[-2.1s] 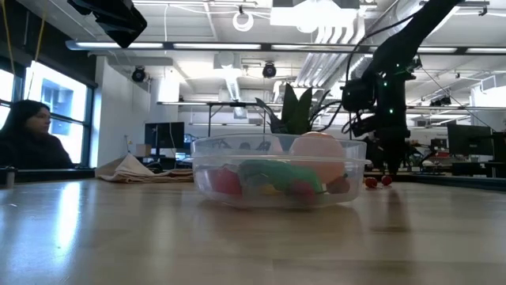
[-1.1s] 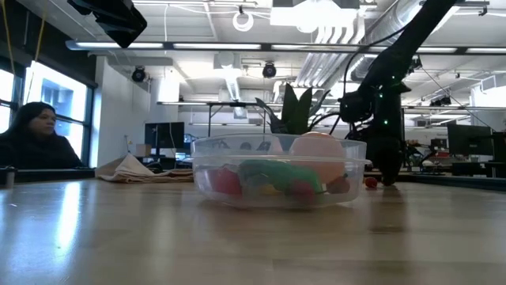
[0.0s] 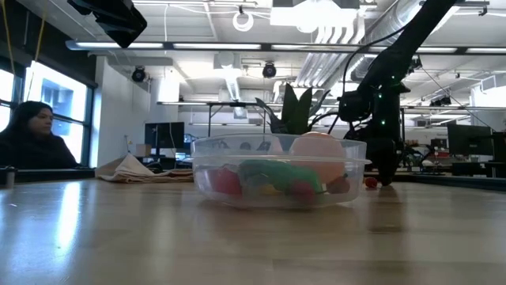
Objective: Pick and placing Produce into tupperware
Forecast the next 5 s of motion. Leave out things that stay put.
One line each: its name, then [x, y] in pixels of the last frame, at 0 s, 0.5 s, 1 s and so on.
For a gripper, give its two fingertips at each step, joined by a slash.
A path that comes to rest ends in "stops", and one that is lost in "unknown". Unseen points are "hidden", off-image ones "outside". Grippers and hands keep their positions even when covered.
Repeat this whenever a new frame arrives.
robot's right gripper: [384, 184]/[387, 183] [383, 184]/[387, 183] [383, 184]/[387, 183] [384, 183]/[386, 183] [384, 183]/[386, 183] [397, 178]/[399, 178] [361, 102]/[360, 107] outside [274, 82]/[270, 87] [277, 146]/[274, 149] [283, 159]/[281, 160]

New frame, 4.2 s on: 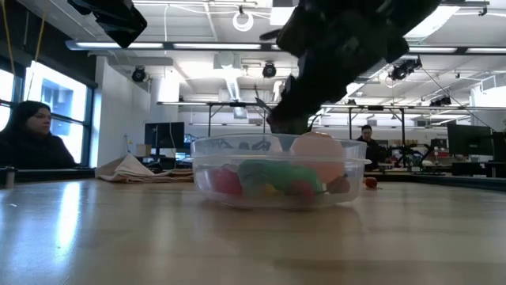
robot's right gripper: [272, 118]/[269, 122] [284, 158]/[281, 160] [282, 158]/[280, 160] [282, 157]/[280, 160] [281, 150]/[277, 154] [305, 76]/[306, 85] [380, 108]/[393, 113] [370, 143]/[384, 145] [365, 178]/[379, 178] [359, 182]/[373, 182] [360, 182]/[374, 182]

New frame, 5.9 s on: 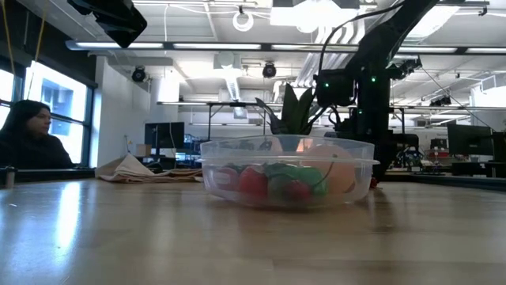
small red fruit with stem: [371, 183] [371, 183] [371, 183] [371, 183] [370, 183] [370, 183] [370, 183] [370, 183] [369, 183] hidden [338, 113]
robot's right gripper: [361, 182]/[375, 182] [363, 183]/[377, 182] [363, 183]/[376, 182] [363, 183]/[377, 183] [363, 182]/[373, 182] [364, 183]/[374, 183] [363, 183]/[373, 183] [364, 183]/[371, 183] [363, 183]/[370, 183] [361, 179]/[367, 180] [332, 103]/[335, 109]

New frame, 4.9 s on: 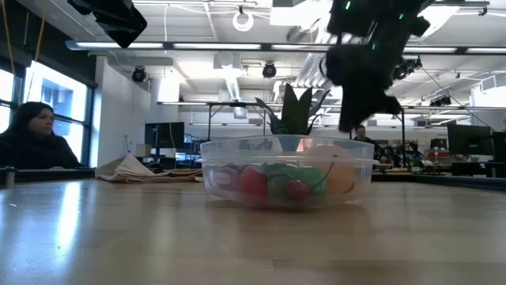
small red fruit with stem: [345, 127] [306, 60] [288, 131] hidden hidden hidden hidden hidden hidden hidden hidden
robot's right gripper: [342, 127]/[347, 131] [302, 58]/[303, 68] [283, 132]/[285, 137] [288, 157]/[290, 161] [287, 159]/[288, 162] [285, 156]/[287, 161] [272, 131]/[272, 138] [298, 107]/[298, 113] [330, 110]/[330, 111] [312, 106]/[315, 108] [339, 102]/[340, 102]

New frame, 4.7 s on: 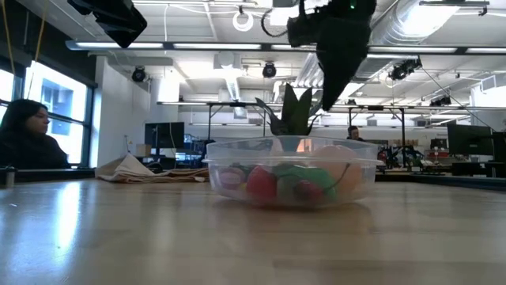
robot's right gripper: [324, 111]/[325, 111] [345, 92]/[347, 92] [360, 117]/[361, 118] [363, 153]/[364, 154] [359, 167]/[359, 167] [355, 167]/[356, 168] [357, 175]/[358, 175] [356, 175]/[356, 175] [357, 179]/[358, 179] stops

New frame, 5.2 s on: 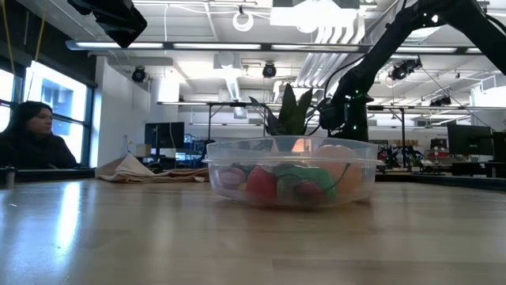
small yellow banana: hidden hidden [353, 131] [345, 86] [331, 21] [302, 69] [287, 121] hidden hidden hidden hidden
robot's right gripper: [359, 179]/[359, 179] [362, 173]/[362, 173] [357, 146]/[357, 146] [346, 97]/[346, 98] [328, 2]/[327, 4] [301, 61]/[300, 63] [299, 143]/[298, 143] [289, 151]/[288, 152] [290, 150]/[288, 152] [304, 143]/[301, 146] [347, 39]/[346, 41]

